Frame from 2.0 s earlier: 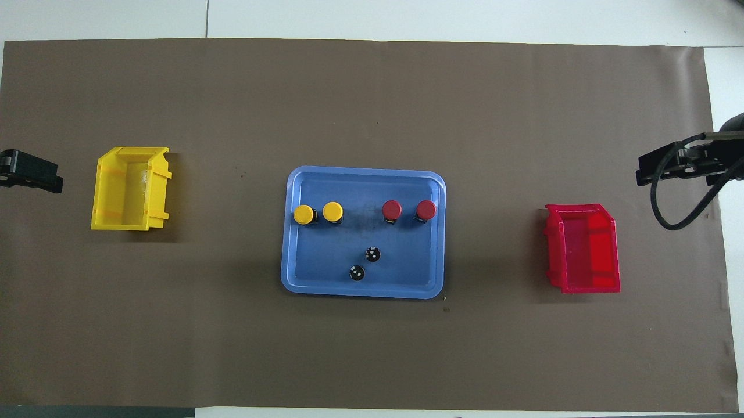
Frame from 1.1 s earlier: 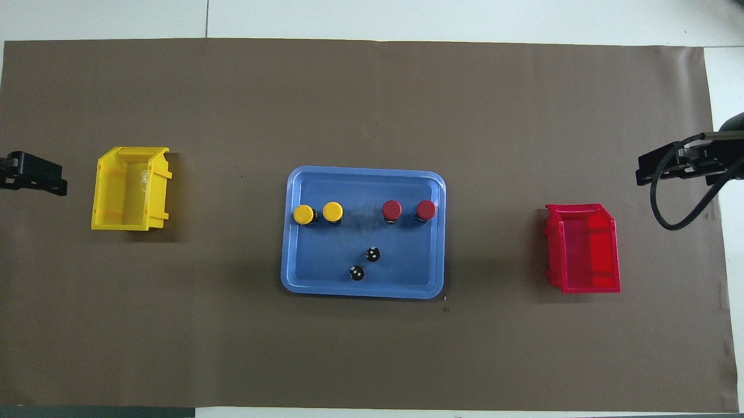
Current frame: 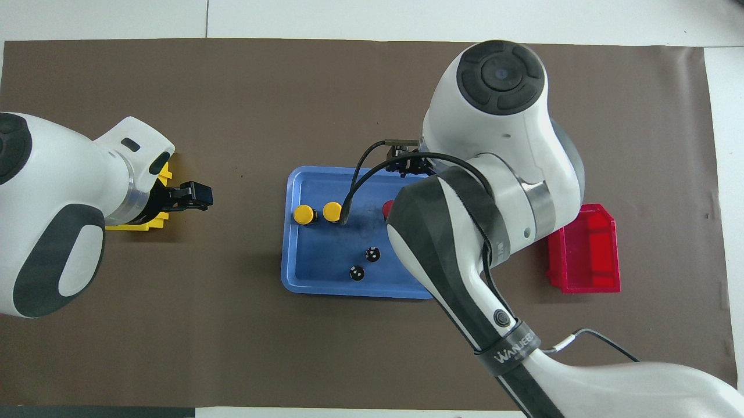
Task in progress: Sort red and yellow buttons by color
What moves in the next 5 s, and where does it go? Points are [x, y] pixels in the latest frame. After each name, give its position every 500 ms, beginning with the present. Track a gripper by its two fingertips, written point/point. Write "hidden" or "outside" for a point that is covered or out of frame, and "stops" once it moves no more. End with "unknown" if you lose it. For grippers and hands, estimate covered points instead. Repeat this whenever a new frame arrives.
red push button: hidden [425, 211] hidden hidden hidden hidden [474, 202] [563, 224] [595, 252] [588, 258] [585, 264]
robot's left gripper: [201, 202]/[148, 212] [201, 201]/[149, 211] [201, 201]/[149, 211] [201, 201]/[148, 211] [200, 201]/[147, 211] [196, 200]/[144, 211] [197, 196]/[144, 207] [263, 194]/[216, 208] [307, 203]/[267, 215] [311, 206]/[272, 217] [313, 209]/[276, 219]
robot's right gripper: [457, 176]/[405, 172] [458, 213]/[413, 209] [450, 212]/[414, 209] [446, 210]/[412, 207] [442, 208]/[414, 206] [437, 207]/[418, 206] [472, 186]/[450, 185] [610, 217]/[587, 219] [614, 249]/[594, 252] [603, 254]/[584, 257] [595, 258]/[576, 261]

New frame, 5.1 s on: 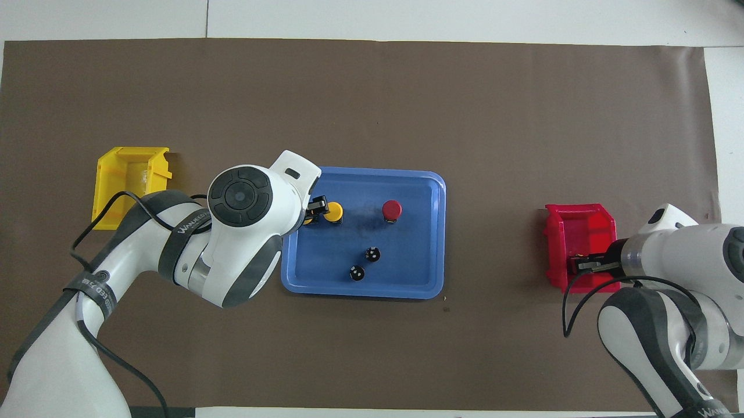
red push button: [392, 211] [392, 211] [392, 211] [392, 211] hidden hidden hidden [428, 196] [494, 206] [607, 224] [592, 233]
yellow push button: [305, 215] [305, 215] [296, 214] [179, 192] [103, 184] [109, 193] [121, 202] [126, 206] stops
robot's left gripper: [314, 210]/[278, 219] [310, 213]/[292, 218] [301, 210]/[281, 216] [174, 177]/[151, 183] [92, 178]/[69, 181] [107, 187]/[85, 190] [125, 202]/[105, 205] [127, 203]/[108, 206] [119, 188]/[74, 193] [70, 188]/[10, 186] [69, 186]/[5, 182]
robot's right gripper: [595, 258]/[575, 261] [599, 254]/[576, 258] [601, 220]/[573, 224] [492, 182]/[457, 180] [408, 196]/[374, 196] [408, 206]/[375, 206] [407, 209]/[379, 209] [405, 205]/[386, 205] [548, 184]/[525, 185] [631, 220]/[611, 221] [614, 229]/[595, 230]

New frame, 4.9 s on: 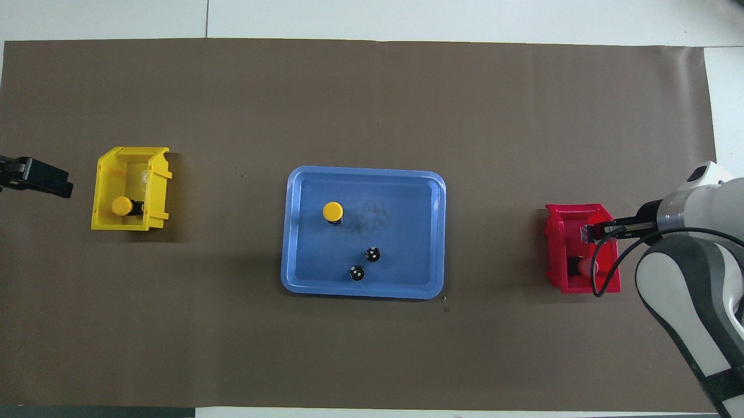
yellow push button: [332, 212] [332, 212] [332, 212] hidden hidden [184, 163] [111, 158] [109, 169] [124, 176] stops
robot's left gripper: [62, 190]/outside [237, 181]/[185, 190] [338, 198]/[294, 210] [349, 207]/[314, 217] [341, 208]/[323, 213] [239, 164]/[217, 171] [86, 148]/[64, 153] [115, 163]/[95, 167] [130, 171]/[110, 175] [137, 167]/[101, 174] [109, 157]/[59, 164]
robot's right gripper: [616, 228]/[596, 230] [601, 228]/[583, 230] [591, 226]/[573, 229] [590, 229]/[572, 232] [592, 229]/[571, 232] [611, 214]/[582, 218] [678, 195]/[624, 200] outside/[700, 201] outside/[698, 202] outside/[698, 202] outside/[692, 204]

